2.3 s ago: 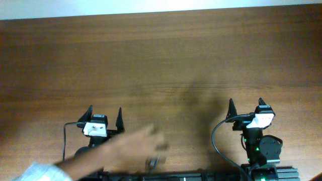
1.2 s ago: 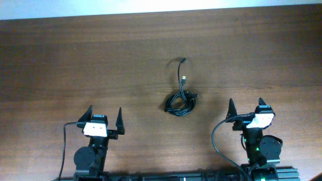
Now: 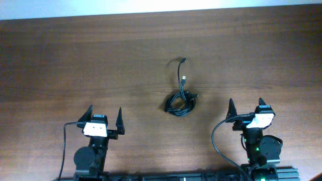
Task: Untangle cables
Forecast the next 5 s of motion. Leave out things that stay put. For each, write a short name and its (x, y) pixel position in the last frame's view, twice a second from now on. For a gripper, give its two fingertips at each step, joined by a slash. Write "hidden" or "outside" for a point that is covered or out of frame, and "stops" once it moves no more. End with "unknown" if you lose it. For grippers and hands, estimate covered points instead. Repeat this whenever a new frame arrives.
thick black cable: (181, 100) (181, 100) (181, 100) (181, 100) (181, 100) (181, 100) (181, 100) (182, 102) (184, 104) (179, 101) (174, 98)
robot's left gripper: (93, 106)/(120, 108) (93, 106)/(120, 108) (90, 104)/(118, 107) (85, 103)/(115, 105) (103, 93)/(128, 95) (134, 96)/(149, 96) (149, 116)/(165, 103) (165, 113)/(182, 100) (171, 109)/(171, 109) (161, 102)/(162, 102) (157, 93)/(157, 93)

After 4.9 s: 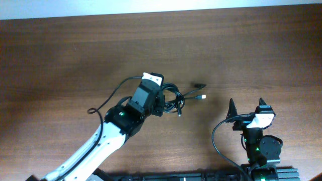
thick black cable: (174, 98) (173, 99) (172, 100) (175, 101) (176, 101) (169, 96) (162, 91) (162, 88) (165, 92) (168, 96) (152, 88)
thin black cable: (176, 98) (175, 99) (174, 100) (176, 101) (178, 101) (171, 96) (163, 91) (164, 88) (166, 92) (169, 96) (153, 89)
robot's left gripper: (158, 96)/(158, 96) (155, 97)/(155, 97) (155, 97)/(155, 97) (157, 98)/(157, 98) (168, 102)/(169, 102) (171, 104)/(171, 104) (156, 95)/(156, 95) (151, 90)/(151, 89) (148, 103)/(161, 96) (150, 111)/(163, 99) (147, 86)/(148, 86)
robot's right gripper: (232, 99)/(259, 99) (228, 100)/(252, 99) (209, 113)/(216, 110) (206, 97)/(217, 99) (185, 106)/(195, 103) (187, 104)/(193, 102) (184, 105)/(196, 103) (171, 95)/(183, 98) (173, 94)/(173, 94) (173, 94)/(173, 94) (174, 101)/(180, 102)

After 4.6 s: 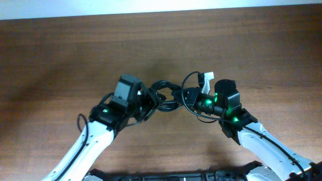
thick black cable: (168, 96) (148, 86) (156, 93) (163, 97) (164, 97) (167, 94) (168, 94) (169, 97) (171, 103) (169, 105) (164, 101)
thin black cable: (169, 96) (150, 87) (157, 95) (164, 99) (165, 98) (169, 96) (169, 97) (170, 99) (173, 104) (173, 108) (168, 105)
robot's left gripper: (156, 108)/(165, 98) (139, 85)/(140, 85) (154, 92)/(155, 93) (163, 99)/(164, 100) (141, 79)/(147, 82) (153, 92)/(159, 91) (149, 89)/(157, 87) (156, 86)/(158, 85) (130, 76)/(130, 76) (128, 91)/(142, 88) (148, 103)/(160, 98)
robot's right gripper: (174, 93)/(174, 94) (182, 104)/(186, 103) (179, 105)/(182, 97) (173, 102)/(173, 102) (174, 100)/(174, 100) (176, 97)/(176, 97) (177, 98)/(177, 98) (178, 98)/(178, 98) (183, 100)/(183, 100) (180, 94)/(180, 94) (176, 91)/(176, 91)

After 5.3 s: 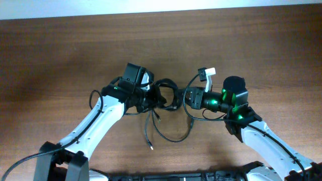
thick black cable: (166, 102) (151, 97) (152, 103) (147, 96) (146, 86) (160, 92) (163, 92) (163, 96) (163, 89) (162, 82) (162, 82)
thin black cable: (169, 106) (155, 100) (155, 106) (151, 100) (149, 90) (168, 94) (177, 92) (177, 94) (176, 87) (174, 81) (173, 83)
robot's left gripper: (165, 102)/(165, 102) (149, 93)/(150, 93) (148, 101)/(149, 101) (137, 96)/(138, 96) (132, 90)/(133, 89) (157, 100)/(158, 100) (138, 90)/(138, 90) (145, 103)/(163, 88) (154, 54)/(172, 51) (132, 75)/(146, 71) (146, 66)/(146, 66)
robot's right gripper: (176, 92)/(176, 92) (176, 103)/(184, 104) (161, 104)/(166, 100) (175, 110)/(175, 110) (175, 98)/(184, 97) (188, 85)/(209, 87) (211, 84)/(227, 92) (192, 96)/(198, 97) (192, 97)/(199, 99) (193, 98)/(204, 103) (194, 97)/(205, 102)

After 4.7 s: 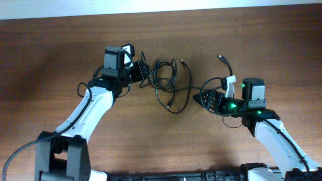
thick black cable: (162, 82) (161, 82) (158, 80) (154, 79) (154, 79) (155, 80) (148, 79) (130, 74) (113, 70) (105, 71) (105, 76)
thin black cable: (174, 81) (173, 83) (171, 86) (169, 88) (169, 89) (169, 89) (177, 92) (196, 97) (216, 102) (216, 104) (204, 105)
robot's left gripper: (141, 69)/(149, 67) (147, 70)/(147, 70) (139, 67)/(139, 67) (138, 69)/(138, 69) (138, 78)/(138, 78) (141, 76)/(141, 76) (144, 76)/(144, 76) (149, 80)/(149, 80) (114, 60)/(114, 60) (67, 48)/(67, 48) (91, 68)/(91, 68)
robot's right gripper: (194, 97)/(205, 103) (194, 97)/(205, 102) (194, 97)/(205, 102) (194, 97)/(205, 102) (192, 97)/(201, 103) (193, 88)/(200, 91) (166, 76)/(175, 84) (160, 74)/(163, 78) (218, 96)/(218, 96) (231, 103)/(231, 103) (187, 102)/(190, 103)

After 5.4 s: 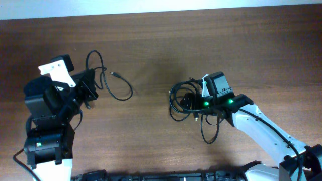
thick black cable: (104, 80) (68, 66) hidden hidden (39, 49) (50, 63) stops
robot's left gripper: (92, 71)/(92, 71) (36, 23)/(36, 23) outside outside (9, 26)/(9, 26) (55, 55)/(71, 42) (44, 45)/(64, 30) (93, 48)/(110, 38) (174, 84)/(186, 88) (200, 103)/(207, 107) (196, 96)/(203, 99)
robot's right gripper: (181, 103)/(201, 106) (182, 103)/(202, 105) (181, 99)/(201, 102) (180, 98)/(200, 101) (180, 98)/(200, 101) (180, 98)/(200, 101) (178, 93)/(197, 96) (182, 60)/(205, 62) (263, 68)/(291, 85) (258, 68)/(286, 85) (251, 69)/(279, 85)

